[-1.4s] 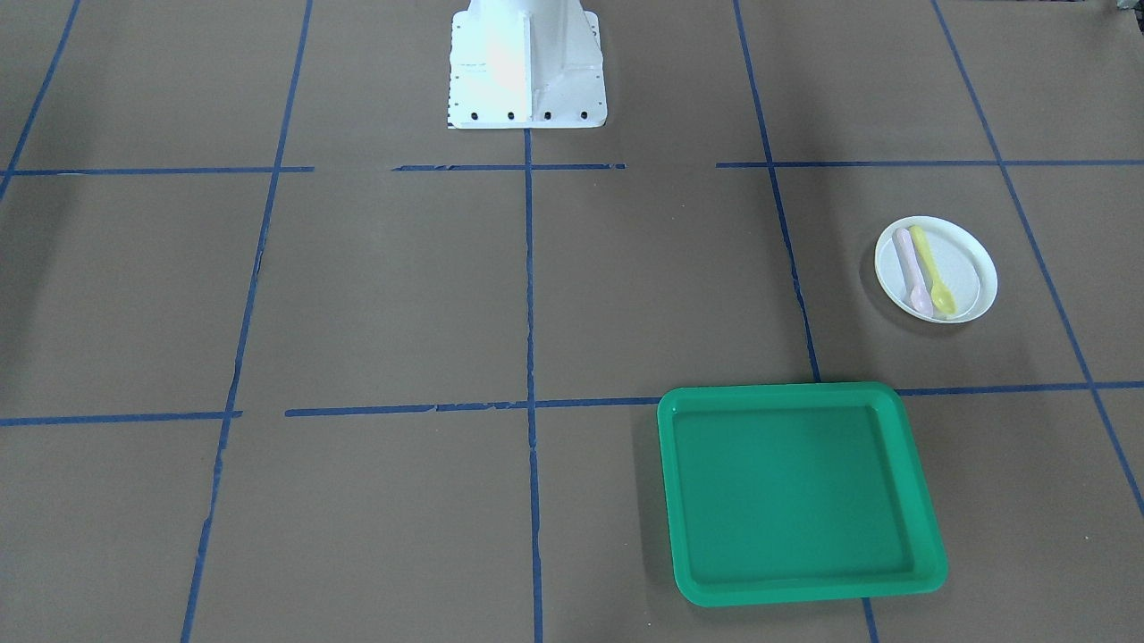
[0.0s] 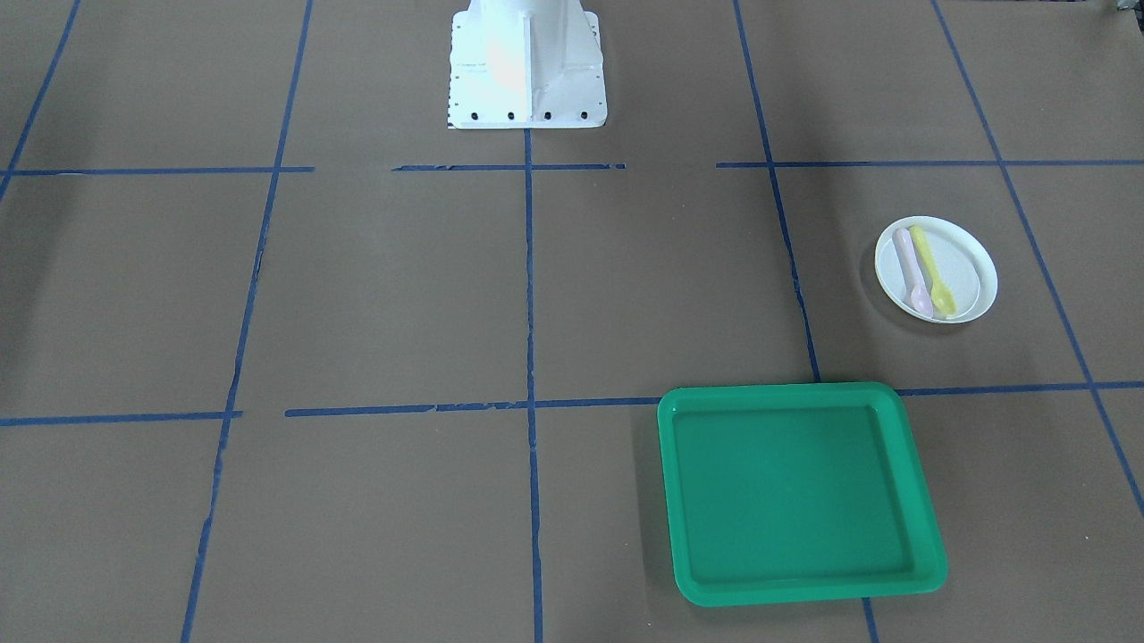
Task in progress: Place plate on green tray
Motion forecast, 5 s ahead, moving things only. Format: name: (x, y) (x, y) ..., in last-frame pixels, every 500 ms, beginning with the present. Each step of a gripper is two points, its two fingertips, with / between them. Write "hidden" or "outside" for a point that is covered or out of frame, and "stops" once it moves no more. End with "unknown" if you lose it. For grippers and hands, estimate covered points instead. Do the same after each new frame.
white plate: (935, 270) (935, 270) (935, 270) (935, 270) (931, 275) (896, 329) (861, 382) (827, 436) (821, 491) (811, 498) (803, 500)
yellow plastic spoon: (933, 273) (933, 273) (933, 273) (933, 273) (930, 279) (896, 332) (862, 386) (829, 440) (823, 493) stops
pink plastic spoon: (913, 275) (913, 275) (913, 275) (913, 275) (910, 281) (877, 339) (844, 396) (811, 454) (807, 510) (797, 515) (790, 516)
robot's left gripper: outside (1116, 237)/(1064, 240) (1038, 250)/(993, 254) (1010, 265)/(972, 267) (999, 267)/(971, 269) (969, 272)/(968, 272) (912, 300)/(911, 300) (881, 402)/(880, 403) (875, 453)/(874, 454) (866, 440)/(850, 450) (937, 362)/(916, 370)

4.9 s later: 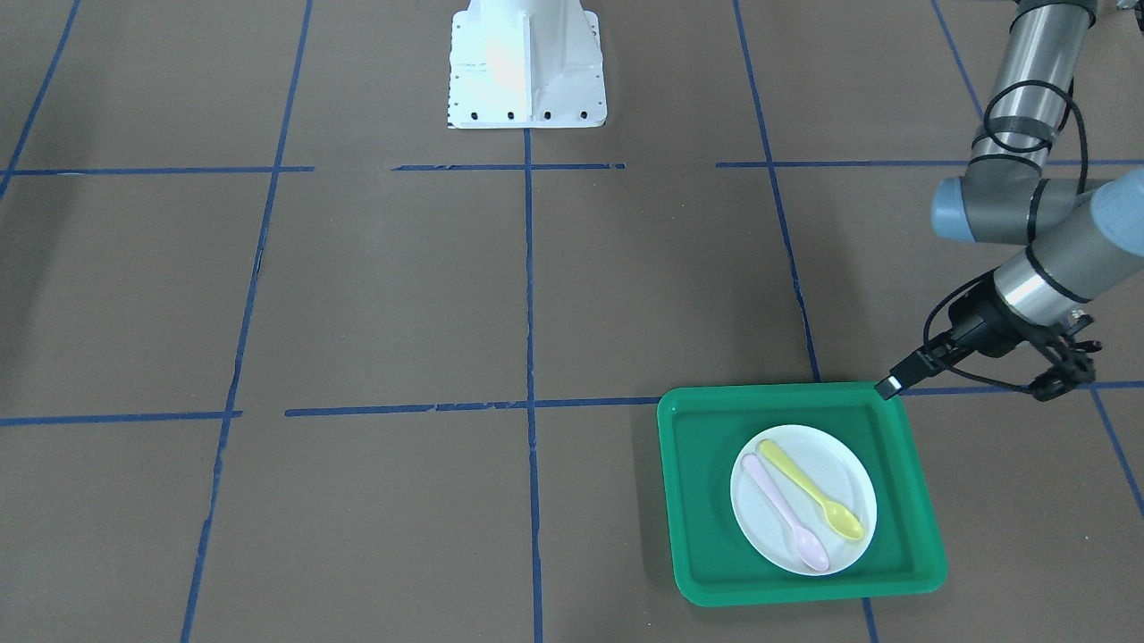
robot's left gripper: (903, 383)/(881, 394) (1047, 291)/(1021, 289) outside/(1137, 228) outside outside outside outside outside outside stops

